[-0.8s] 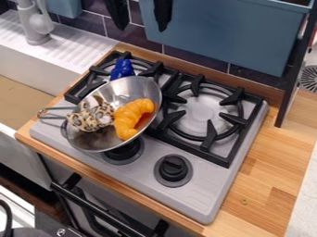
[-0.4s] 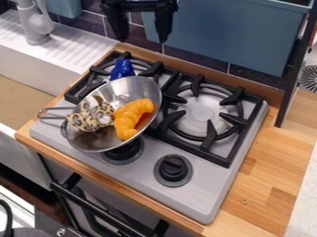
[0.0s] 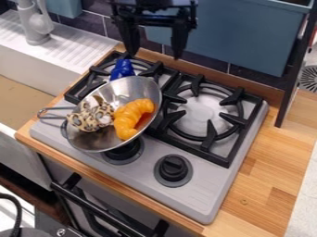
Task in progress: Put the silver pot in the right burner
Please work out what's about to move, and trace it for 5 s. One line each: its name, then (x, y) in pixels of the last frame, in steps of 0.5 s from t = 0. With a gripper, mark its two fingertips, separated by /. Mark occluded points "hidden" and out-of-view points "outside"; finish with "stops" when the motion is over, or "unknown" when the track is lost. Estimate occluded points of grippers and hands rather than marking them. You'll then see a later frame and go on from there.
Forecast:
silver pot: (111, 114) (111, 114) (111, 114) (111, 114) (111, 115) (115, 109) (150, 98) (165, 96) (180, 94) (192, 96) (194, 97)
orange toy croissant: (131, 116) (131, 116) (131, 116) (131, 116) (131, 120) (135, 111) (171, 100) (186, 99) (201, 98) (209, 103) (210, 104)
leopard-print plush toy: (92, 115) (92, 115) (92, 115) (92, 115) (92, 115) (95, 112) (132, 101) (147, 98) (162, 95) (172, 93) (174, 93)
black robot gripper: (132, 55)/(176, 59) (130, 84)/(175, 90) (123, 97)/(169, 101) (130, 105)/(168, 111) (142, 117)/(166, 121) (156, 106)/(166, 109) (198, 94)/(204, 95) (212, 93)/(218, 95) (226, 92)/(232, 94) (229, 99)/(251, 98) (208, 88)/(247, 82)

